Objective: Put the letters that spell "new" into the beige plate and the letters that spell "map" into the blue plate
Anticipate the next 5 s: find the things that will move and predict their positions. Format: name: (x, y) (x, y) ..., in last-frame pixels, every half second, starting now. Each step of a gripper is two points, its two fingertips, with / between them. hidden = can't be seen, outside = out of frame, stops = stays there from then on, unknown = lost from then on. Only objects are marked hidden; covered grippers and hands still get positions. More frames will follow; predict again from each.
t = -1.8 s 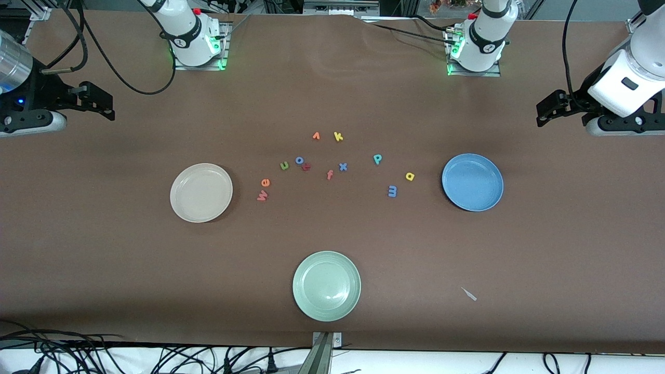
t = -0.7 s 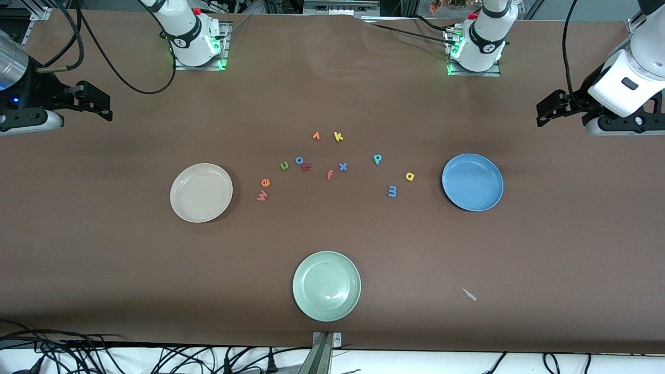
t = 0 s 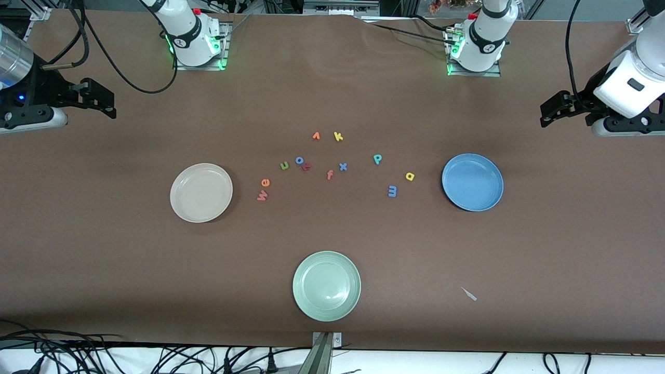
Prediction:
robot's left gripper: (542, 124)/(583, 122) (542, 123)/(583, 122) (539, 120)/(580, 119) (539, 119)/(580, 118) (540, 119)/(581, 118) (540, 119)/(581, 118) (540, 119)/(581, 118) (540, 119)/(581, 118) (540, 119)/(581, 118) (537, 120)/(578, 119) (522, 128)/(561, 128)
robot's right gripper: (69, 121)/(113, 115) (73, 120)/(116, 114) (73, 120)/(117, 114) (79, 119)/(123, 112) (81, 119)/(124, 112) (81, 119)/(125, 112) (83, 117)/(126, 110) (84, 117)/(127, 109) (86, 117)/(129, 109) (90, 119)/(132, 110) (110, 118)/(152, 111)

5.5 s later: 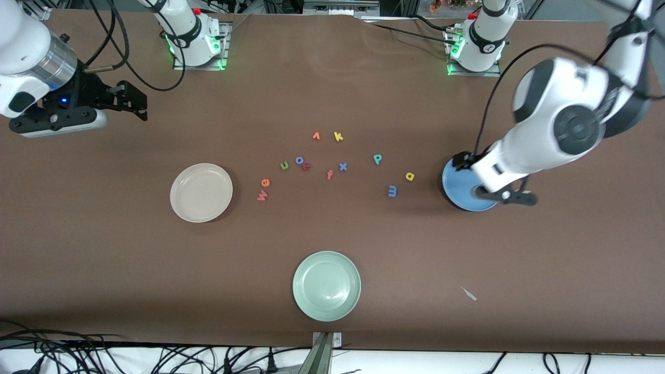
blue letter m: (392, 191) hidden hidden hidden hidden hidden hidden hidden hidden hidden (470, 184)
robot's left gripper: (460, 166)/(494, 171) (406, 191)/(435, 198) (385, 188)/(413, 193) (376, 191)/(400, 193) (383, 190)/(400, 191) (391, 189)/(398, 189) (445, 181)/(453, 184) (468, 179)/(476, 182) (458, 175)/(482, 183) (428, 176)/(455, 186) (404, 175)/(431, 175)
robot's right gripper: (102, 124)/(144, 117) (106, 128)/(149, 121) (169, 143)/(209, 137) (236, 159)/(269, 159) (243, 164)/(272, 164) (252, 176)/(279, 174) (252, 179)/(278, 178) (253, 182)/(276, 181) (258, 182)/(271, 181) (259, 183)/(267, 182) (217, 186)/(225, 184)

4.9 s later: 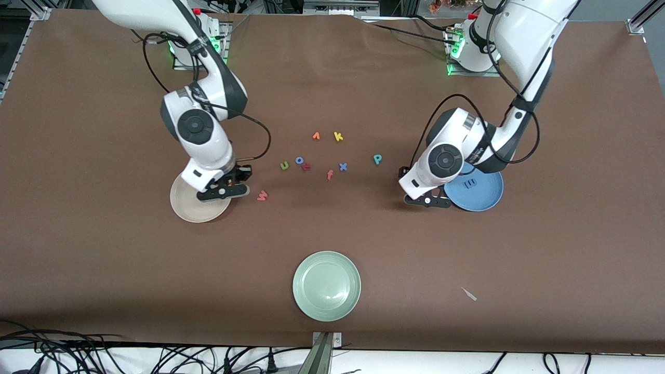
red letter w: (262, 195) (262, 195) (262, 195) (262, 195) hidden hidden hidden hidden hidden hidden (193, 195)
robot's left gripper: (407, 175)/(434, 178) (402, 179)/(428, 178) (401, 179)/(423, 176) (393, 183)/(416, 173) (392, 183)/(414, 172) (399, 185)/(417, 173) (400, 183)/(418, 172) (399, 178)/(411, 171) stops
robot's right gripper: (227, 185)/(236, 183) (198, 188)/(207, 186) (209, 186)/(231, 182) (243, 189)/(264, 188) (254, 193)/(274, 192) (256, 195)/(273, 194) (259, 197)/(268, 196) (251, 199)/(258, 198) (197, 196)/(206, 194) (187, 191)/(208, 187) (247, 167)/(270, 167)

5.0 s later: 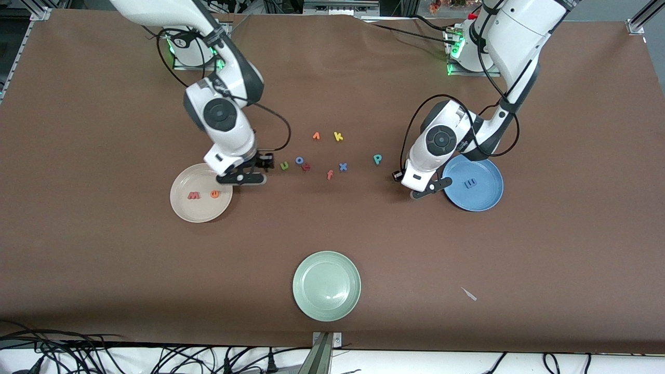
green letter n: (284, 165) hidden hidden hidden hidden hidden hidden hidden (206, 194) stops
robot's left gripper: (401, 178)/(410, 174) (401, 178)/(412, 175) (402, 179)/(414, 177) (402, 180)/(414, 179) (404, 181)/(417, 180) (405, 181)/(416, 181) (407, 181)/(415, 181) (414, 182)/(422, 182) (444, 183)/(453, 184) (474, 184)/(484, 186) (473, 177)/(482, 179)
robot's right gripper: (242, 169)/(266, 169) (269, 159)/(290, 161) (276, 157)/(297, 158) (273, 161)/(293, 161) (274, 163)/(291, 163) (276, 168)/(283, 168) (228, 181)/(236, 180) (185, 187)/(193, 185) (187, 184)/(205, 180) (186, 183)/(209, 178) (138, 147)/(170, 141)

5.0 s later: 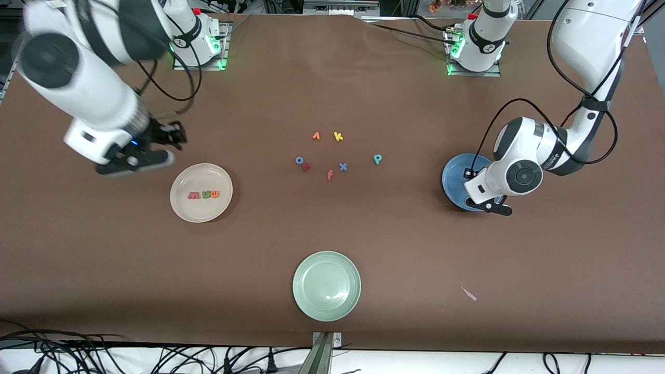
robot's left gripper: (474, 177)/(482, 179) (451, 174)/(475, 178) (401, 168)/(428, 163) (372, 161)/(396, 153) (370, 159)/(391, 152) (373, 160)/(384, 156) (374, 160)/(381, 157) (387, 167)/(395, 164) (407, 179)/(416, 177) (439, 179)/(449, 180) (469, 179)/(478, 180)
robot's right gripper: (147, 152)/(177, 146) (86, 129)/(130, 122) (95, 122)/(137, 114) (93, 122)/(134, 114) (93, 124)/(134, 114) (90, 126)/(131, 117) stops

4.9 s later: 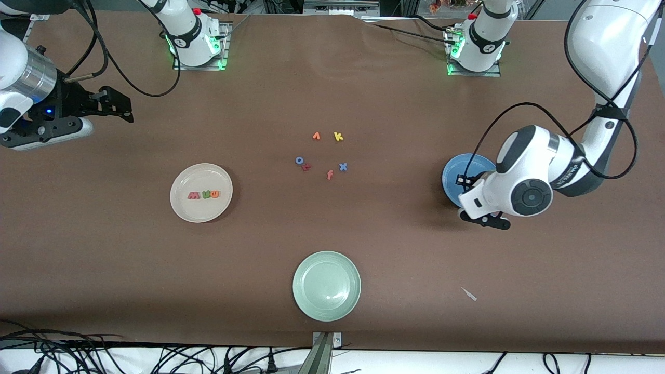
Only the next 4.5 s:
robot's left gripper: (466, 180)/(475, 182) (467, 177)/(476, 179) (465, 176)/(473, 178) (466, 177)/(474, 179) (464, 178)/(472, 180) (463, 178)/(472, 180) (455, 177)/(481, 183) (455, 177)/(481, 183) (466, 176)/(495, 182) (494, 174)/(529, 178)

